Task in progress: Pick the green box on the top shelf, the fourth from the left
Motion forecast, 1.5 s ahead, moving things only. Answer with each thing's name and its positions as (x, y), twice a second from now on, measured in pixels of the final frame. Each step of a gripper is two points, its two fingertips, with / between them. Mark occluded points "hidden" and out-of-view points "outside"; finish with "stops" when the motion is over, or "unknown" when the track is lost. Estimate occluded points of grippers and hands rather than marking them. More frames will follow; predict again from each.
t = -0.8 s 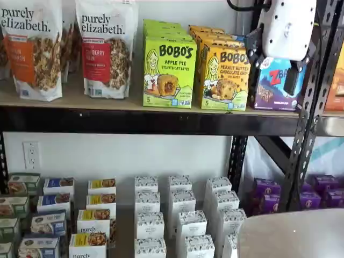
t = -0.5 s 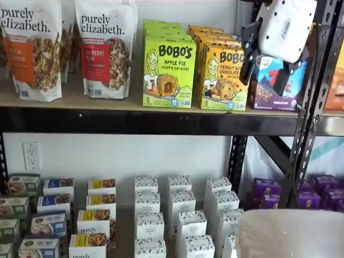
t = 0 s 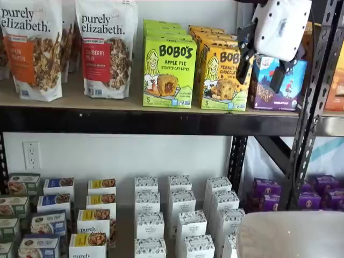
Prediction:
white gripper with black fingers: (241, 83)/(274, 91) (225, 72)/(257, 80) (202, 59)/(235, 67) (185, 52)/(218, 59)

